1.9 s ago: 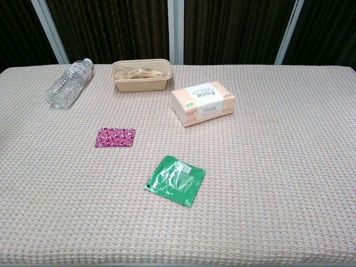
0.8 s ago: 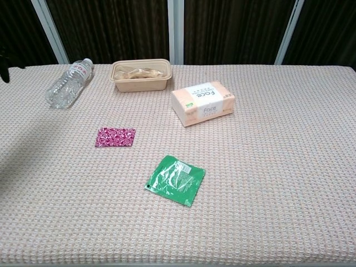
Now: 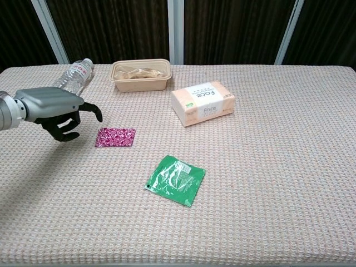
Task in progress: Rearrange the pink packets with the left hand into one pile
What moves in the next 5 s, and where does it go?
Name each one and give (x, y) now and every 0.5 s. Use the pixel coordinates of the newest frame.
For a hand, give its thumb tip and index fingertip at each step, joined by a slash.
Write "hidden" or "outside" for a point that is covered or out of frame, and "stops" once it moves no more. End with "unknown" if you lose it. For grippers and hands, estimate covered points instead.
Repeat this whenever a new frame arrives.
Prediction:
pink patterned packet: (115, 137) (115, 137) (116, 140) (117, 155) (115, 169) stops
pink patterned packet: hidden hidden hidden (116, 142) (117, 146) (117, 146) (117, 146) (91, 146) (72, 146) stops
left robot hand: (78, 135)/(101, 121) (86, 141)/(108, 129) (86, 149)/(110, 136) (84, 161)/(111, 149) (81, 170)/(110, 157) (89, 149)/(115, 136) (104, 154)/(129, 142) (78, 156)/(105, 144) (52, 153)/(79, 141) (85, 147)/(108, 126) (100, 149)/(117, 126)

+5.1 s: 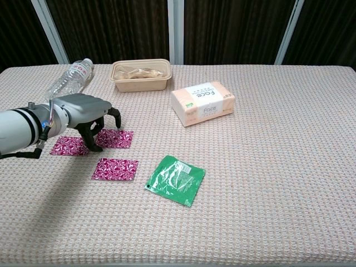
pink patterned packet: (113, 139) (113, 139) (115, 138) (114, 144) (111, 157) (114, 164) (115, 168) stops
left robot hand: (102, 150)/(118, 127) (104, 150)/(117, 129) (104, 149)/(118, 128) (101, 154)/(117, 132) (98, 168)/(114, 145) (101, 175)/(118, 151) (103, 179)/(119, 156) (101, 174)/(118, 150) (68, 153)/(83, 130) (60, 157)/(75, 136) (61, 157)/(76, 136)

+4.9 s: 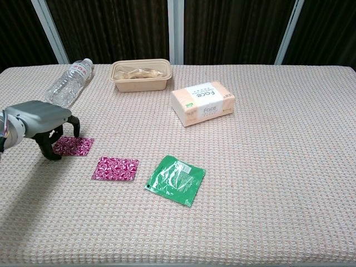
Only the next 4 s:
pink patterned packet: (72, 146) (75, 144) (88, 149) (105, 165) (115, 165) (118, 167) (120, 166) stops
left robot hand: (61, 157)/(76, 137) (62, 154)/(75, 133) (75, 159)/(87, 139) (91, 174)/(104, 153) (101, 175)/(114, 154) (105, 177)/(117, 156) (107, 178)/(120, 155) (107, 174)/(120, 149) (49, 116)/(59, 86)

